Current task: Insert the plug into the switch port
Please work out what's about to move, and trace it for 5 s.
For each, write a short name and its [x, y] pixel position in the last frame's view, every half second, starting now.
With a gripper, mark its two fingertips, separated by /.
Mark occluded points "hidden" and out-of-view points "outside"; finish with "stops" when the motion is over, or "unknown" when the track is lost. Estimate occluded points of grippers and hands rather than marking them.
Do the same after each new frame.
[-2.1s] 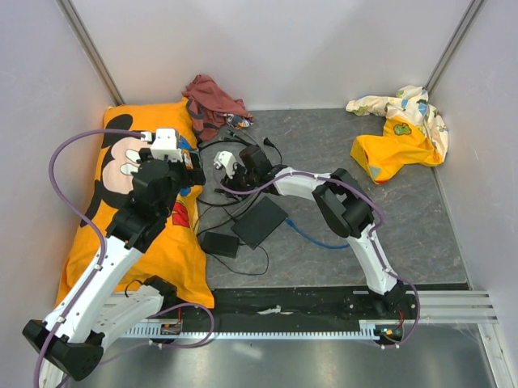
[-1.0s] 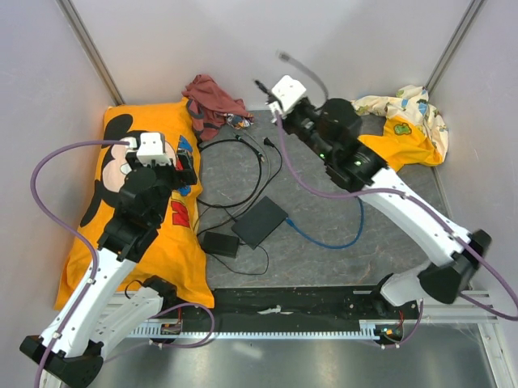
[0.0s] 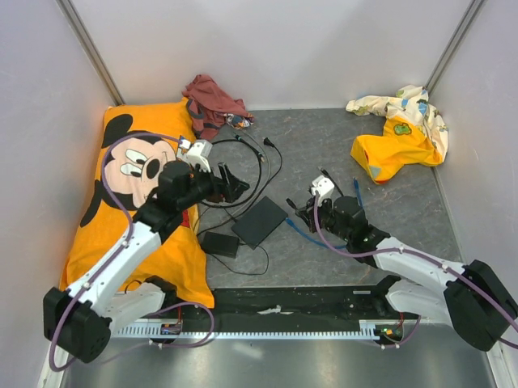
short black network cable: [327, 209] [325, 212] [323, 213] [323, 213] [321, 215] [321, 216] [320, 214] [318, 215] [316, 217] [322, 197] [330, 181]
robot's left gripper: [229, 182]/[248, 185] [261, 198]/[277, 198] [274, 199]/[288, 198] [278, 200]/[292, 198] [279, 197]/[292, 196] [283, 194]/[292, 191] [291, 197]/[292, 197] [289, 203]/[289, 203] [286, 205]/[286, 205] [282, 204]/[285, 203] [267, 181]/[282, 178]
robot's right gripper: [297, 211]/[297, 211] [294, 216]/[294, 216] [294, 217]/[294, 217] [296, 215]/[296, 215] [297, 209]/[297, 209] [294, 209]/[294, 209] [294, 210]/[294, 210] [304, 193]/[317, 189] [324, 192]/[339, 191] [331, 181]/[331, 181] [393, 118]/[393, 118]

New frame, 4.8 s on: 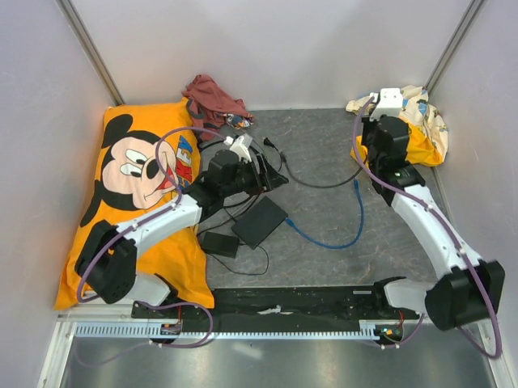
short black network cable: [330, 173] [329, 197] [312, 220] [309, 226] [305, 230] [303, 228] [304, 226] [306, 221] [303, 215] [304, 215] [308, 207]
robot's left gripper: [274, 183]/[287, 180] [262, 178]/[276, 175] [268, 193]/[280, 189] [285, 198]/[296, 192] [293, 194]/[301, 190] [292, 201]/[297, 198] [296, 200]/[296, 200] [293, 192]/[293, 192] stops
robot's right gripper: [374, 121]/[374, 121] [363, 145]/[363, 145] [314, 191]/[314, 191] [306, 199]/[306, 199] [301, 205]/[301, 204] [300, 207]/[300, 207] [288, 215]/[301, 201] [299, 191]/[317, 178] [297, 194]/[301, 186] [296, 201]/[296, 193] [294, 201]/[294, 198]

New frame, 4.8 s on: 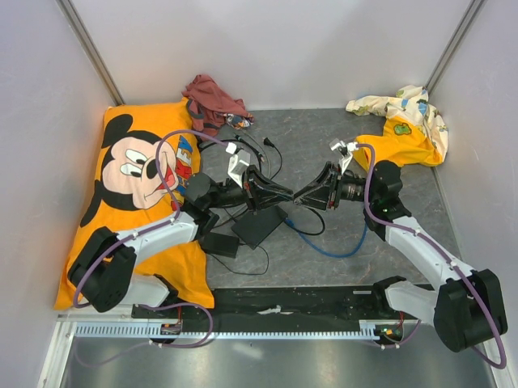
short black network cable: [305, 215] [313, 190] [323, 197] [330, 218] [331, 229] stops
robot's left gripper: [293, 194]/[293, 195] [291, 185]/[292, 193] [260, 166]/[273, 176] [248, 200]/[264, 206] [249, 202]/[265, 205] [250, 206]/[266, 210] [249, 211]/[265, 214] stops
robot's right gripper: [295, 201]/[294, 196] [294, 191]/[294, 191] [313, 147]/[313, 147] [292, 232]/[292, 232] [289, 232]/[289, 232] stops

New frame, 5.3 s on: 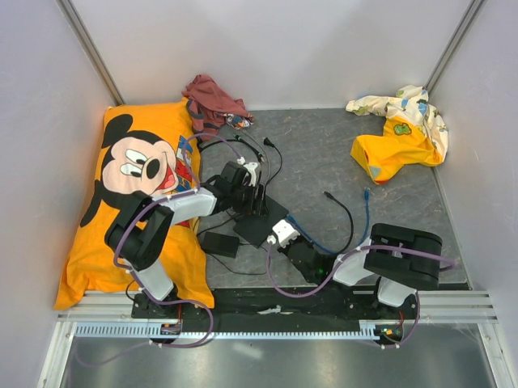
robot's left gripper: [253, 210]/[268, 213] [254, 209]/[269, 213] [253, 209]/[268, 213] [253, 208]/[268, 212] [259, 200]/[274, 201] [277, 212]/[288, 209] [286, 209]/[287, 209] [288, 208]/[288, 208] [290, 209]/[290, 209] [289, 209]/[289, 209] [262, 199]/[274, 199]
robot's right gripper: [287, 231]/[287, 231] [289, 230]/[289, 230] [289, 227]/[289, 227] [286, 228]/[286, 228] [287, 225]/[287, 225] [289, 223]/[289, 223] [290, 223]/[290, 223] [289, 224]/[293, 221] [288, 219]/[297, 212] [290, 220]/[290, 220] [286, 226]/[286, 226]

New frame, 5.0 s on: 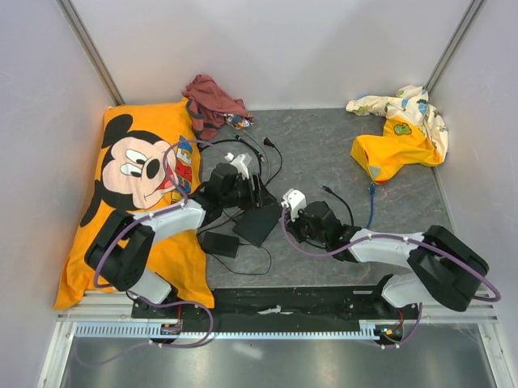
robot's left gripper: [264, 201]/[275, 200] [254, 200]/[267, 202] [252, 206]/[265, 208] [252, 206]/[265, 208] [252, 205]/[265, 208] [254, 204]/[267, 207] [256, 202]/[268, 204] [256, 204]/[269, 206] [244, 187]/[261, 189] [192, 162]/[220, 166] [185, 170]/[214, 174]
robot's right gripper: [286, 225]/[286, 225] [285, 227]/[285, 227] [286, 225]/[286, 225] [286, 225]/[286, 225] [284, 224]/[284, 224] [282, 221]/[282, 221] [281, 218]/[281, 218] [283, 222]/[285, 220] [276, 206]/[291, 194] [255, 191]/[261, 176] [252, 199]/[254, 187]

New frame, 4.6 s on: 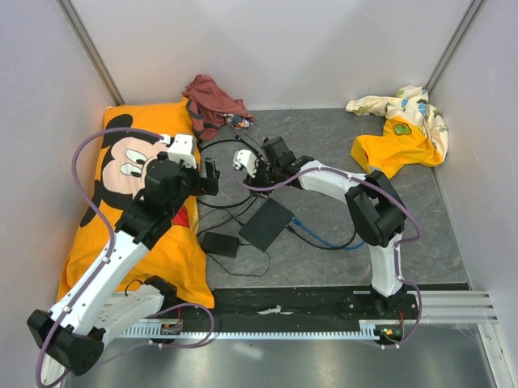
grey network cable: [258, 171] [258, 171] [276, 173] [300, 175] [300, 175] [300, 175] [300, 175] [300, 174] [299, 172] [296, 183] [296, 192]
long black network cable: [232, 172] [232, 172] [260, 164] [298, 152] stops
thin black power cord: [253, 192] [253, 192] [261, 196] [274, 200] stops
robot's left gripper: [188, 167]/[217, 171] [184, 169]/[213, 173] [184, 169]/[212, 173] [183, 169]/[212, 173] [185, 170]/[213, 174] [185, 170]/[213, 174] [185, 170]/[213, 174] [186, 170]/[214, 174] [196, 169]/[222, 176] [229, 159]/[247, 168] [243, 155]/[255, 159]
robot's right gripper: [253, 194]/[256, 180] [252, 199]/[254, 187] [255, 192]/[256, 190] [280, 177]/[280, 177] [277, 177]/[283, 170] [257, 167]/[262, 160] [253, 170]/[257, 164] [254, 166]/[254, 166] [260, 159]/[260, 159] [264, 161]/[264, 161] [261, 165]/[261, 165]

